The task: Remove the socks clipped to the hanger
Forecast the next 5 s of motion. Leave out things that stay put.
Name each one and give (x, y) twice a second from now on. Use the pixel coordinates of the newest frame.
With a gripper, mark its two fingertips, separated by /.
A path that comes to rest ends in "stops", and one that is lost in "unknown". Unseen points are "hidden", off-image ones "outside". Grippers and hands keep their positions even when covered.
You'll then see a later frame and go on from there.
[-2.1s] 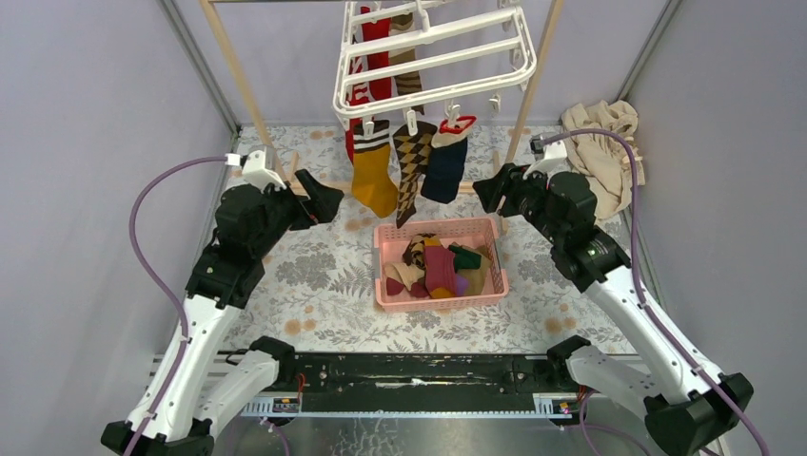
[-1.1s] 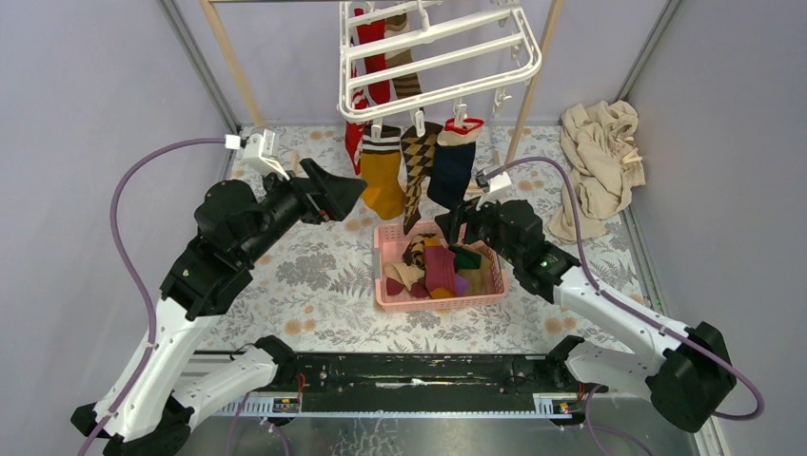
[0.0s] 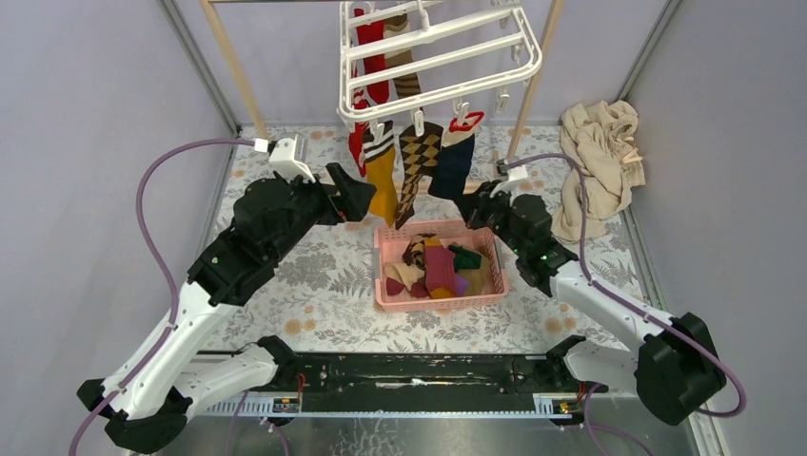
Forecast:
navy sock with red cuff: (454, 157) (455, 160) (453, 161) (453, 164) (463, 169) (476, 173) (482, 177) (487, 179) (485, 180) (477, 173) (454, 162)
brown argyle sock: (416, 168) (419, 169) (418, 168) (418, 168) (418, 170) (419, 171) (423, 172) (418, 179) (403, 174) (398, 173) (401, 166)
plain red sock: (357, 134) (357, 132) (357, 130) (358, 126) (360, 121) (363, 118) (364, 118) (363, 118) (359, 109) (356, 103) (358, 101)
red and white striped sock: (359, 88) (360, 88) (359, 88) (359, 88) (360, 85) (361, 82) (362, 82) (362, 79) (364, 67) (363, 74) (363, 77)
red bear sock: (373, 58) (375, 59) (375, 58) (375, 58) (375, 59) (374, 59) (373, 59) (371, 56) (386, 45) (396, 43) (389, 39)
brown and tan striped sock: (402, 60) (403, 60) (403, 60) (403, 60) (403, 60) (402, 60) (402, 60) (400, 59) (416, 50) (423, 52) (418, 47)
robot's left gripper: (341, 187)/(376, 186) (361, 179)/(393, 182) (370, 178)/(399, 183) (376, 179)/(405, 185) (406, 158)/(435, 167) (413, 140)/(443, 151) (422, 131)/(451, 142) (442, 127)/(472, 136) (438, 107)/(463, 112) (412, 117)/(438, 123) (347, 128)/(382, 126)
robot's right gripper: (455, 197)/(455, 197) (458, 199)/(476, 193) (445, 208)/(459, 202) (445, 189)/(449, 186) (461, 190)/(461, 190) (466, 192)/(466, 192) (477, 198)/(477, 198) (487, 201)/(487, 201) (486, 203)/(486, 203) (480, 196)/(480, 196) (480, 179)/(493, 185)

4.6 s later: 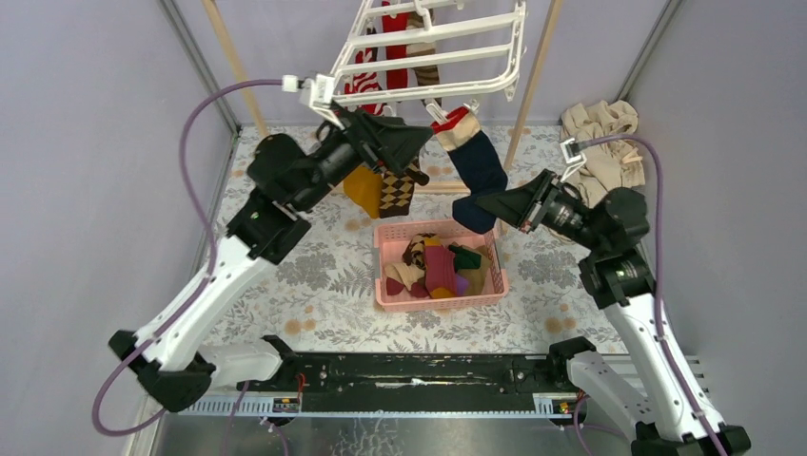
white clip hanger: (436, 42) (434, 44) (433, 45) (435, 45) (434, 45) (437, 45) (433, 45) (436, 45) (437, 43) (438, 40) (431, 26)
navy sock with red cuff: (475, 171) (451, 161) (440, 155) (448, 154) (451, 152) (456, 158) (452, 159) (466, 146) (495, 132) (496, 122) (464, 97)
mustard yellow sock: (366, 174) (367, 167) (369, 167) (370, 178) (375, 173) (377, 171) (378, 176) (406, 173) (440, 158) (452, 149) (424, 138)
brown argyle sock: (400, 174) (401, 165) (404, 163) (410, 170) (411, 167) (420, 162) (425, 160) (435, 161) (466, 147) (475, 134) (450, 109)
plain red sock: (356, 103) (358, 101) (360, 102) (362, 107) (355, 126) (360, 121) (358, 128) (366, 134) (380, 148) (386, 145) (378, 138)
red and white striped sock: (362, 78) (363, 77) (363, 77) (364, 80) (362, 88) (364, 88) (362, 92) (360, 98) (356, 116) (361, 115) (355, 109)
dark brown sock: (369, 53) (367, 44) (366, 38) hidden hidden hidden hidden hidden (329, 105) (339, 92) (335, 76)
red bear sock: (396, 44) (388, 38) (383, 37) (381, 46) (377, 45) (378, 53) (375, 43) (368, 50) (345, 61) (341, 58) (332, 43)
brown and tan striped sock: (422, 54) (417, 46) (414, 44) (414, 49) (410, 46) (409, 49) (406, 43) (397, 47) (369, 49) (374, 52) (368, 46)
robot's left gripper: (404, 118)/(430, 124) (341, 130)/(378, 126) (274, 104)/(314, 88) (274, 118)/(310, 101) (283, 131)/(317, 115) (274, 144)/(308, 128) stops
robot's right gripper: (478, 197)/(478, 197) (485, 171)/(501, 175) (513, 144)/(533, 132) (429, 175)/(443, 157) (368, 201)/(394, 181) (348, 179)/(379, 167) (366, 156)/(375, 154) (419, 130)/(420, 130) (455, 110)/(456, 110) (445, 107)/(445, 107) (425, 85)/(425, 85)

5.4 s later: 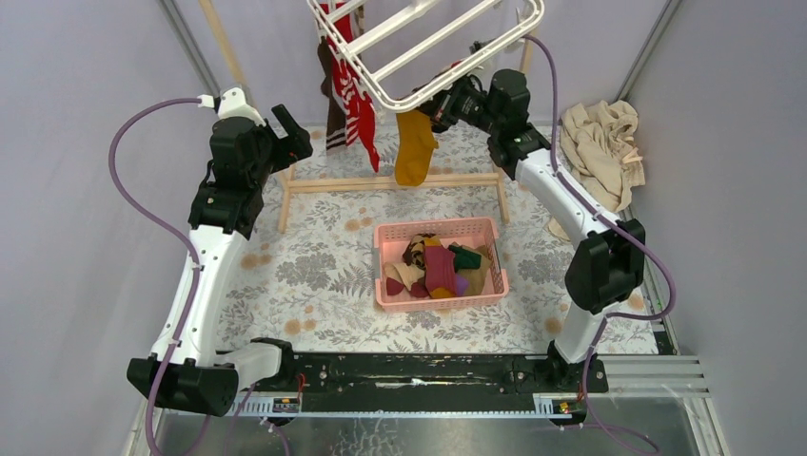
white clip hanger: (422, 23) (419, 18) (400, 22) (386, 29) (393, 27) (397, 23) (401, 19) (397, 19) (398, 20) (403, 20) (408, 21)
navy sock with red cuff: (449, 96) (430, 86) (412, 88) (420, 102) (455, 105) (461, 98) (468, 92) (464, 100) (461, 103) (467, 114) (482, 110)
mustard yellow sock: (414, 142) (396, 142) (380, 149) (383, 154) (424, 132) (432, 130) (441, 127) (437, 136) (430, 144) (433, 156) (452, 153)
brown argyle sock: (438, 107) (418, 101) (395, 114) (392, 131) (441, 109) (447, 104) (454, 98) (452, 105) (449, 110) (455, 120) (472, 121)
plain red sock: (366, 129) (357, 129) (346, 123) (329, 137) (385, 141) (378, 138) (371, 135) (380, 133) (367, 129) (363, 129) (378, 133)
red and white striped sock: (349, 98) (342, 97) (330, 95) (312, 98) (351, 116) (344, 117) (338, 118) (340, 105) (334, 106) (335, 109) (345, 112)
dark brown sock: (334, 92) (329, 58) (313, 73) (290, 67) (313, 96) (312, 96) (311, 96) (310, 86) (307, 80) (314, 83) (324, 93)
red bear sock: (334, 38) (340, 38) (323, 41) (300, 44) (297, 71) (291, 64) (285, 57) (292, 43) (289, 43) (296, 47) (306, 60)
brown and tan striped sock: (353, 32) (376, 38) (352, 38) (333, 51) (324, 79) (319, 65) (313, 51) (333, 46) (333, 51) (337, 53) (343, 58)
robot's right gripper: (406, 101)/(406, 101) (384, 102)/(384, 102) (359, 113)/(359, 113) (379, 130)/(379, 130) (418, 95)/(418, 95) (444, 79)/(444, 80) (431, 89)/(431, 89) (425, 100)/(425, 100) (419, 112)/(423, 112) (427, 124)/(430, 123) (446, 129)/(446, 129)

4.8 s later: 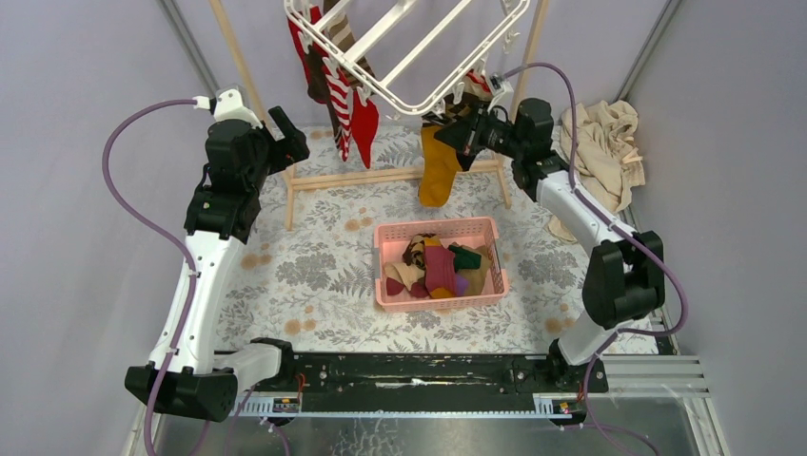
navy sock with red cuff: (473, 123) (500, 83) (472, 45) (455, 49) (456, 48) (467, 50) (478, 57) (486, 66) (496, 74) (493, 78) (493, 83)
mustard yellow sock: (439, 165) (478, 129) (489, 101) (487, 91) (484, 94) (488, 111) (483, 120) (474, 136) (471, 141) (466, 145) (460, 151)
brown argyle sock: (462, 129) (493, 107) (482, 61) (472, 53) (470, 58) (475, 72) (483, 73) (483, 88) (491, 93) (486, 95) (481, 102)
plain red sock: (364, 129) (405, 141) (447, 129) (456, 120) (454, 119) (444, 126) (431, 130) (424, 132) (414, 133) (400, 136) (393, 135)
red and white striped sock: (339, 110) (357, 116) (404, 153) (419, 145) (414, 139) (398, 142) (385, 141) (368, 125) (351, 114) stops
dark brown sock: (322, 86) (328, 107) (366, 163) (387, 159) (383, 151) (365, 151) (347, 144) (332, 129) (324, 122) (322, 113) (323, 110)
red bear sock: (304, 50) (310, 79) (328, 147) (347, 151) (346, 144) (329, 135) (316, 122) (304, 104) (300, 89) (300, 84) (303, 83)
brown and tan striped sock: (343, 53) (343, 69) (314, 138) (329, 131) (331, 121) (316, 116) (317, 95) (315, 79) (320, 74) (322, 71) (326, 69)
robot's left gripper: (264, 147)/(301, 133) (264, 147)/(301, 133) (264, 147)/(300, 133) (270, 154)/(306, 141) (277, 159)/(312, 147) (282, 169)/(317, 159) (274, 171)/(309, 159) (271, 177)/(307, 165) (267, 183)/(303, 171) stops
robot's right gripper: (437, 134)/(437, 134) (483, 97)/(483, 97) (498, 71)/(498, 72) (498, 85)/(504, 95) (500, 137)/(519, 145) (435, 196)/(455, 190) (371, 200)/(393, 190) (334, 169)/(360, 159) (318, 146)/(347, 137) (312, 152)/(340, 144) (323, 147)/(323, 147)

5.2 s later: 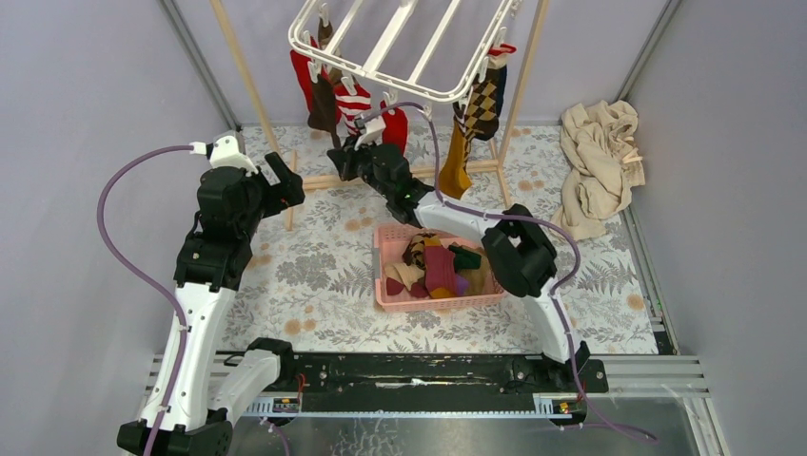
white clip hanger: (407, 24) (407, 23) (402, 23) (400, 23) (401, 23) (389, 21) stops
navy sock with red cuff: (496, 86) (496, 81) (495, 76) (492, 66) (481, 39) (440, 38) (443, 39) (455, 45) (452, 49) (451, 40) (449, 35)
mustard yellow sock: (458, 154) (461, 147) (475, 144) (485, 126) (515, 99) (489, 103) (483, 95) (481, 100) (487, 101) (488, 92) (486, 90)
brown argyle sock: (480, 108) (488, 100) (490, 96) (486, 88) (490, 55) (456, 60) (458, 59) (469, 57) (471, 57) (469, 51) (468, 48)
plain red sock: (393, 132) (401, 130) (413, 125) (436, 109) (469, 89) (458, 115) (457, 116) (453, 121) (457, 116) stops
red and white striped sock: (354, 112) (353, 116) (363, 124) (371, 140) (399, 139) (434, 139) (422, 141) (416, 141) (413, 135) (426, 129) (428, 127)
dark brown sock: (324, 110) (325, 117) (328, 126) (332, 132) (365, 151) (405, 161) (393, 161) (391, 160) (393, 165) (400, 155) (401, 151)
red bear sock: (305, 83) (303, 82) (303, 86) (305, 103) (330, 135) (369, 151) (362, 147) (359, 147) (366, 152) (372, 158) (373, 161)
brown and tan striped sock: (329, 69) (328, 73) (322, 75) (317, 82) (321, 109) (345, 134) (337, 129) (332, 121) (333, 124) (346, 131) (342, 129)
robot's left gripper: (263, 188)/(300, 176) (264, 188)/(301, 176) (264, 188)/(301, 176) (265, 189)/(302, 177) (266, 190)/(302, 178) (272, 189)/(308, 177) (311, 167)/(342, 163) (347, 140)/(374, 145) (363, 145)/(383, 154) (365, 174)/(385, 182) (368, 176)/(387, 184)
robot's right gripper: (330, 151)/(330, 151) (341, 151)/(351, 147) (360, 155)/(377, 150) (409, 126)/(424, 125) (453, 95)/(465, 98) (487, 96)/(500, 100) (491, 145)/(508, 144) (480, 163)/(493, 163) (420, 198)/(435, 187) (374, 179)/(393, 165) (346, 157)/(369, 145)

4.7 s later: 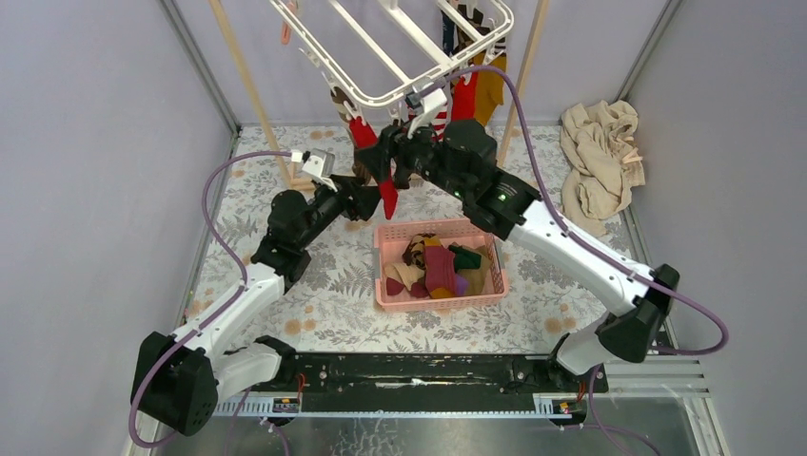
navy sock with red cuff: (450, 35) (449, 35) (440, 38) (428, 43) (415, 48) (421, 44) stops
mustard yellow sock: (488, 88) (484, 91) (480, 83) (474, 74) (468, 66) (475, 68) stops
brown argyle sock: (468, 48) (468, 48) (459, 48) (448, 48) (438, 48) (444, 46) (450, 44) stops
plain red sock: (464, 103) (454, 117) (454, 112) (462, 103) (469, 95) (468, 98) (467, 101) (467, 101) (465, 104) stops
red and white striped sock: (432, 126) (425, 128) (429, 125) (439, 118) (450, 111) (445, 116) (442, 119) (446, 118) (445, 121) (444, 126) (443, 131)
dark brown sock: (403, 151) (400, 151) (406, 152) (420, 153) (435, 154) (428, 158) (422, 161) (426, 159) (420, 154) (415, 158) (411, 161)
red bear sock: (375, 161) (372, 161) (378, 161) (392, 163) (406, 165) (402, 166) (398, 168) (395, 171) (384, 156) (370, 158) (358, 160)
brown and tan striped sock: (352, 134) (333, 126) (343, 129) (358, 134) (373, 138) (366, 138) (360, 137) (356, 135) (356, 134) (354, 126) (352, 120)
robot's left gripper: (367, 178)/(386, 186) (368, 176)/(388, 184) (361, 177)/(383, 187) (353, 183)/(379, 195) (371, 193)/(389, 208) (384, 195)/(399, 210) (390, 190)/(400, 204) (393, 196)/(393, 196) (381, 173)/(381, 173) (359, 183)/(359, 183) (348, 175)/(348, 175)
robot's right gripper: (356, 152)/(378, 139) (346, 157)/(362, 149) (376, 138)/(376, 138) (410, 133)/(410, 133) (407, 148)/(407, 148) (401, 148)/(401, 148) (398, 151)/(398, 151) (399, 157)/(400, 157) (408, 171)/(416, 167) (407, 145)/(414, 135) (381, 126)/(390, 115)

